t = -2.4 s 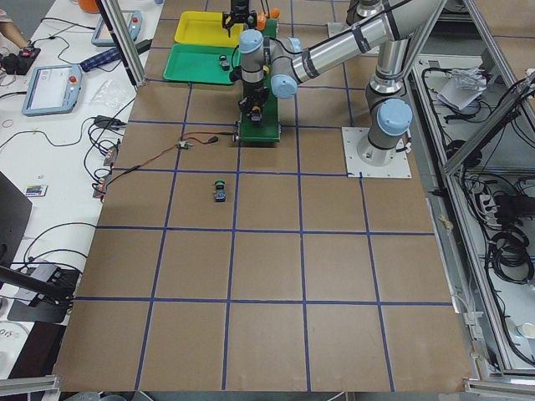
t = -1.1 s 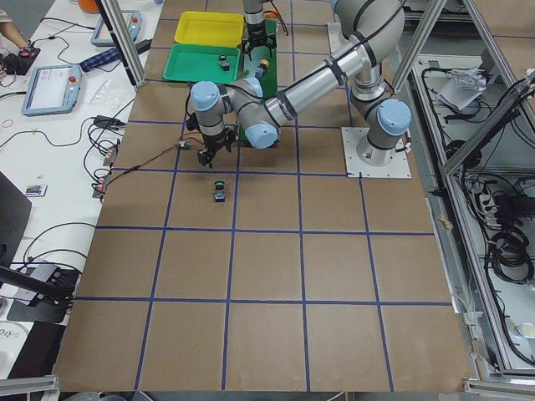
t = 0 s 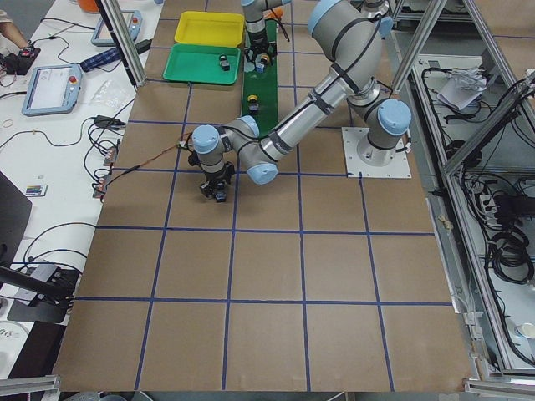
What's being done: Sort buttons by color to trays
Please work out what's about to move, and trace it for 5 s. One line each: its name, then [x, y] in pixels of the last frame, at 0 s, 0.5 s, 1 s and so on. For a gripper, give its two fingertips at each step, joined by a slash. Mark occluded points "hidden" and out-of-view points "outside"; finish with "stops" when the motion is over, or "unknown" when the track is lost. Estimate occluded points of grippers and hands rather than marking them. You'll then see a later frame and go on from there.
green push button: [220, 191] [220, 185] [233, 159] [248, 131] [256, 118] [258, 116] [258, 114] [259, 111] [259, 108] [259, 105] [259, 102]
yellow push button: [253, 104] [253, 100] hidden hidden hidden hidden hidden hidden [254, 81] stops
yellow push button: [262, 63] [258, 60] [248, 46] [237, 31] [232, 28] [226, 34] [222, 38] stops
robot's left gripper: [214, 196]/[229, 182] [214, 191]/[224, 183] [229, 161]/[239, 154] [243, 132]/[254, 125] [251, 121]/[261, 115] [250, 121]/[265, 112] [241, 117]/[257, 106] [243, 101]/[247, 83] [250, 70]/[251, 56] stops
robot's right gripper: [256, 69]/[273, 65] [256, 67]/[265, 65] [244, 52]/[252, 52] [234, 34]/[242, 34] [230, 33]/[237, 32] [229, 34]/[241, 33] [228, 30]/[245, 29] [239, 22]/[257, 20] [249, 27]/[268, 24] [252, 25]/[271, 21] [252, 18]/[271, 16]

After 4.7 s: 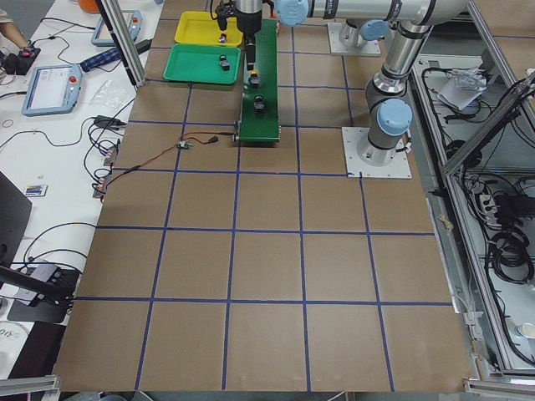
green push button: [259, 104] [259, 100] [259, 97] [259, 94] [259, 91] [259, 89] [259, 86] [259, 84] [259, 81] [259, 79] [259, 77]
yellow push button: [254, 79] [254, 76] [254, 73] [254, 70] [254, 68] [255, 66] [254, 63] [254, 60] [251, 54] [235, 32] [232, 28]
robot's right gripper: [252, 21]/[271, 18] [252, 18]/[271, 15] [252, 19]/[271, 16] [255, 30]/[274, 27] [252, 42]/[271, 41] [243, 50]/[262, 51] [241, 55]/[259, 56] [245, 61]/[263, 61] [247, 62]/[258, 62] [239, 50]/[247, 51] [227, 29]/[235, 30]

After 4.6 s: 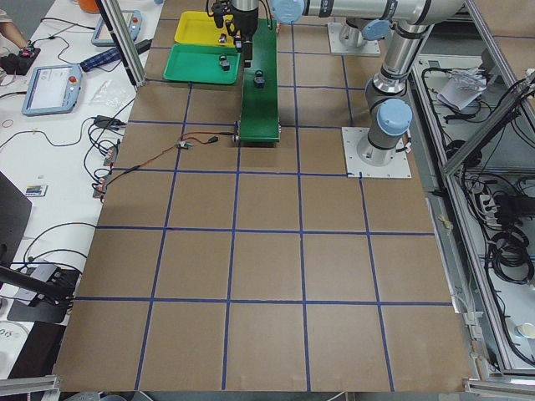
green push button: [259, 79] [259, 76] [259, 74] [259, 72] [260, 70] [260, 68] [260, 65] [260, 63] [254, 58] [246, 51] [238, 44]
robot's right gripper: [236, 46]/[244, 47] [225, 26]/[233, 27] [222, 21]/[229, 21] [219, 18]/[234, 18] [226, 18]/[245, 18] [240, 36]/[259, 37] [247, 49]/[266, 49] [250, 57]/[268, 56] [253, 62]/[267, 60] [253, 61]/[261, 60] [234, 47]/[242, 48]

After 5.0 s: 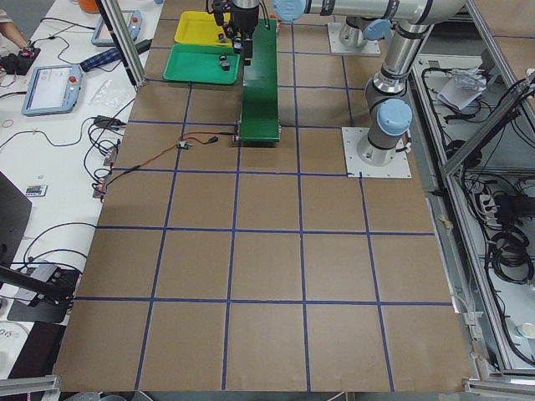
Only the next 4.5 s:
green push button: [238, 44] [221, 47] [212, 57] [210, 63] stops
robot's right gripper: [234, 47]/[242, 48] [216, 47]/[224, 48] [209, 54]/[218, 55] [202, 48]/[220, 51] [209, 31]/[227, 31] [231, 19]/[246, 13] [258, 1]/outside outside outside outside

